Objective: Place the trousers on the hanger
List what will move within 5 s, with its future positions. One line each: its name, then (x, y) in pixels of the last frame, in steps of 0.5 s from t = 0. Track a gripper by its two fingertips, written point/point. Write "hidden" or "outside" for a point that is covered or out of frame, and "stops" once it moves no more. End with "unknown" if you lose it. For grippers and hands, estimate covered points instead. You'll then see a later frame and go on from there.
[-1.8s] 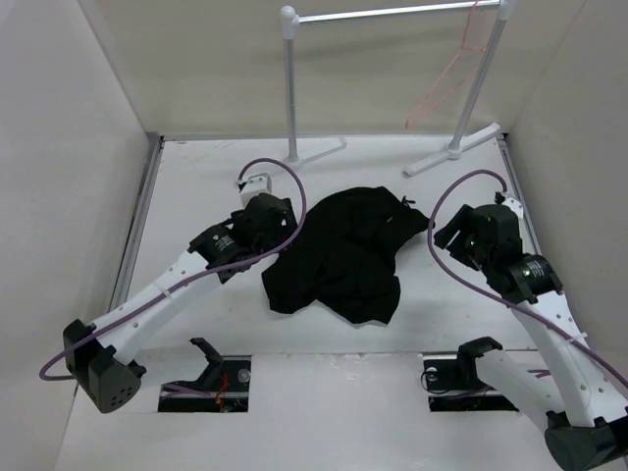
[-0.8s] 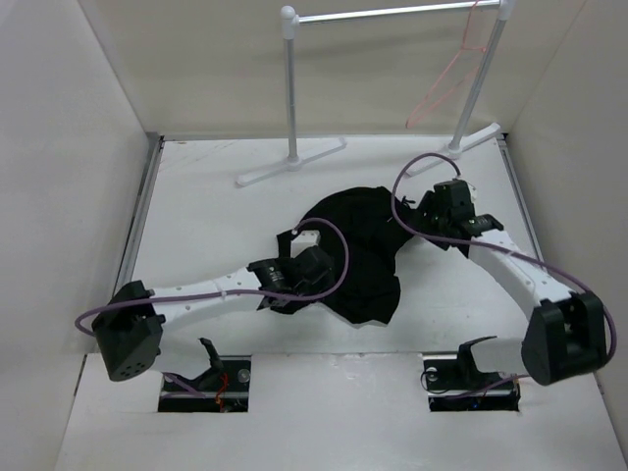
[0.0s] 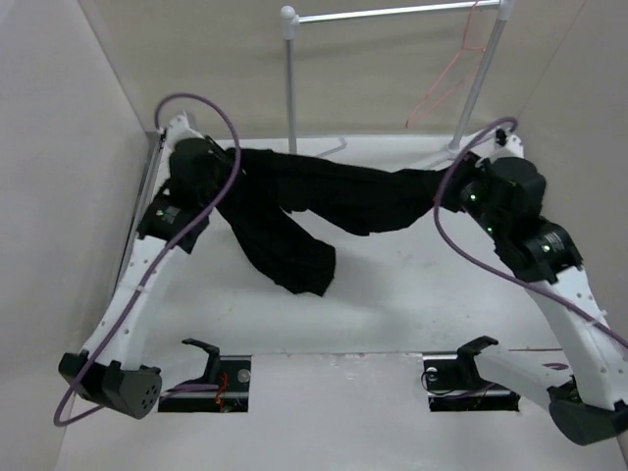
black trousers: (312, 208) (299, 199) (324, 195) (355, 250) (356, 250) (357, 250) (347, 247) (327, 232) stops
robot's left gripper: (235, 162)/(238, 160) (240, 157)/(244, 156) (269, 223)/(299, 225) (223, 240)/(244, 227) (210, 248)/(222, 232) (210, 227)/(211, 225) (148, 186)/(150, 184) (155, 141)/(157, 140) (198, 191)/(214, 176) (224, 274)/(235, 259) (232, 250)/(233, 248)
robot's right gripper: (426, 176)/(426, 176) (425, 193)/(425, 193) (461, 201)/(461, 201) (451, 234)/(451, 234) (399, 261)/(405, 263) (391, 259)/(406, 265) (414, 258)/(431, 270) (422, 261)/(430, 266) (421, 263)/(423, 264) (409, 268)/(419, 273) (409, 266)/(422, 274)

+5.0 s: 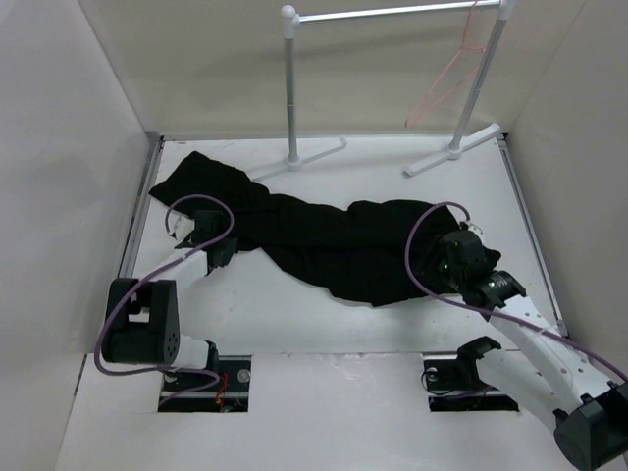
black trousers: (328, 235) (332, 247) (304, 259) (302, 263) (300, 265) (300, 265) (300, 265) (310, 260) (322, 255) stops
robot's left gripper: (231, 250)/(232, 248) (167, 212)/(167, 210) (135, 286)/(138, 280) (159, 260)/(172, 238) (164, 250)/(169, 236) (170, 233)/(171, 231) (168, 230)/(168, 228) (170, 233)/(170, 231) (175, 228)/(178, 218) (183, 227)/(187, 220) (182, 221)/(182, 220)
robot's right gripper: (411, 265)/(424, 273) (422, 263)/(437, 275) (430, 264)/(444, 278) (439, 272)/(439, 272) (425, 252)/(437, 261) (446, 211)/(458, 223) (437, 206)/(446, 214) (446, 204)/(446, 204) (474, 188)/(474, 188) (463, 196)/(463, 196) (464, 196)/(464, 196)

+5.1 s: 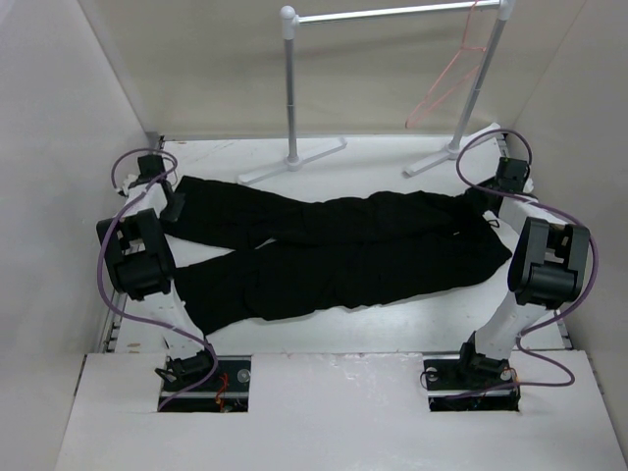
black trousers: (322, 255) (322, 253) (322, 253) (322, 253) (321, 253) (321, 248) (323, 233) (320, 249) (311, 237) stops
robot's left gripper: (180, 214)/(181, 213) (161, 146)/(162, 145) (166, 197)/(169, 189) (191, 197)/(196, 186) (189, 204)/(191, 200) (184, 179)/(185, 177) (149, 138)/(150, 136) (170, 214)/(170, 213) (124, 152)/(124, 150) (157, 171)/(158, 170) (169, 164)/(178, 151)
robot's right gripper: (464, 196)/(464, 196) (471, 189)/(471, 189) (481, 194)/(481, 194) (474, 199)/(474, 199) (473, 198)/(473, 198) (474, 195)/(474, 195) (481, 184)/(481, 184) (484, 204)/(484, 204) (510, 181)/(510, 181) (489, 185)/(489, 185) (480, 158)/(485, 174)

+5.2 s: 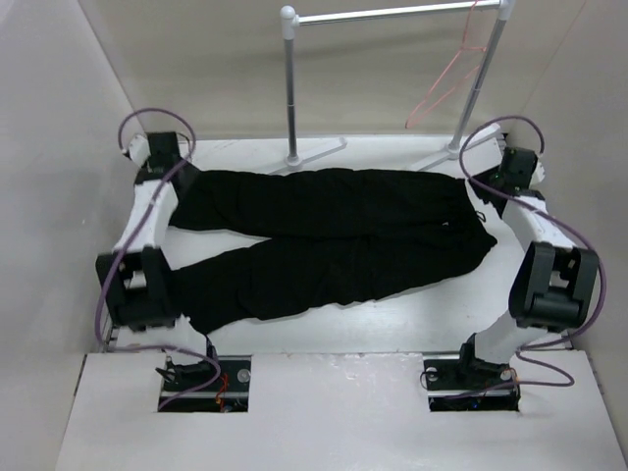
black trousers: (316, 240) (316, 239) (316, 238) (316, 236) (316, 235) (316, 235) (316, 230) (315, 229) (315, 224) (316, 204) (319, 198)
robot's left gripper: (183, 188)/(191, 176) (221, 259)/(230, 249) (203, 287)/(210, 275) (198, 249)/(205, 236) (170, 280)/(175, 263) (173, 302)/(174, 291) (163, 273)/(163, 271) (136, 247)/(136, 246) (136, 188)/(137, 186) (167, 131)/(168, 130) (165, 149)/(174, 133)
robot's right gripper: (473, 181)/(473, 181) (489, 248)/(494, 260) (481, 249)/(481, 249) (488, 281)/(488, 281) (488, 281)/(488, 281) (479, 278)/(479, 278) (480, 274)/(480, 274) (477, 272)/(477, 272) (483, 258)/(483, 258) (475, 206)/(475, 206) (463, 179)/(471, 195)

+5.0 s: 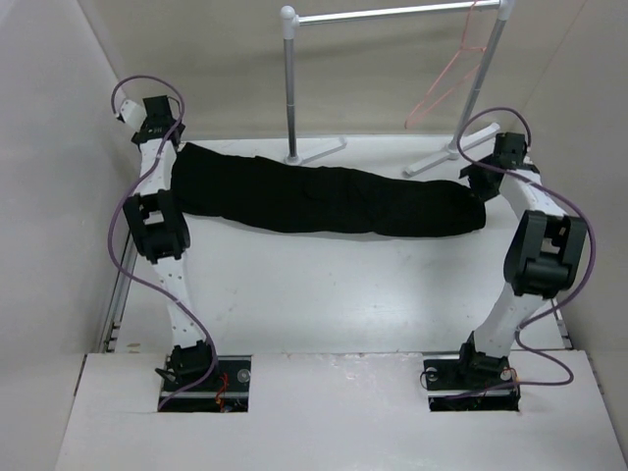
black trousers: (319, 197) (318, 197) (315, 200) (330, 221) (352, 245) (312, 243) (278, 253) (266, 257) (272, 254) (267, 254) (266, 255)
robot's left gripper: (165, 149)/(174, 133) (196, 170)/(205, 156) (169, 198)/(176, 184) (183, 224)/(192, 210) (218, 252)/(234, 235) (188, 242)/(202, 220) (143, 233)/(152, 206) (190, 232)/(203, 213) (217, 264)/(227, 252) (217, 255)/(229, 242) (299, 217)/(309, 211)
robot's right gripper: (463, 179)/(471, 195) (460, 221)/(469, 241) (460, 209)/(467, 228) (509, 218)/(509, 218) (512, 185)/(512, 185) (350, 151)/(350, 151) (200, 226)/(218, 227) (287, 226)/(289, 226) (351, 264)/(351, 264) (363, 275)/(371, 278) (335, 276)/(335, 276)

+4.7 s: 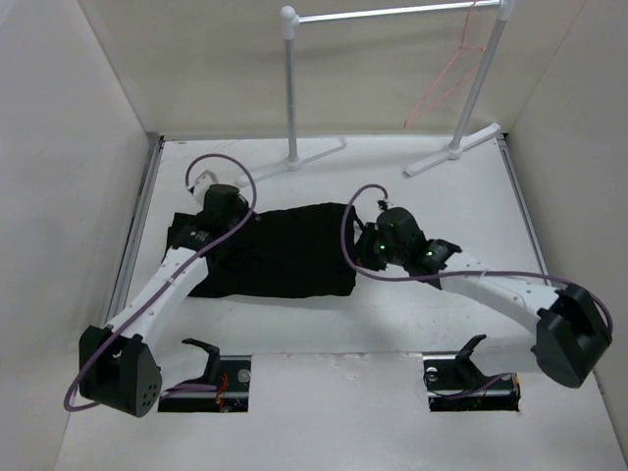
pink wire hanger: (452, 73) (452, 73) (452, 73) (452, 73) (452, 73) (452, 73) (453, 73) (456, 62) (440, 86) (408, 148) (385, 200)
robot's left gripper: (247, 223)/(256, 215) (318, 226)/(328, 222) (307, 208)/(321, 200) (268, 250)/(281, 242) (256, 263)/(269, 255) (265, 255)/(276, 249) (267, 256)/(278, 250) (268, 258)/(279, 252) (273, 244)/(285, 237) (322, 175)/(337, 170) (369, 185)/(385, 184)
robot's right gripper: (344, 260)/(344, 260) (348, 294)/(348, 294) (348, 274)/(351, 275) (338, 219)/(339, 220) (345, 179)/(350, 181) (429, 100)/(438, 108) (419, 95)/(424, 100) (421, 91)/(421, 91) (419, 99)/(419, 99) (384, 186)/(384, 186) (374, 227)/(375, 227)

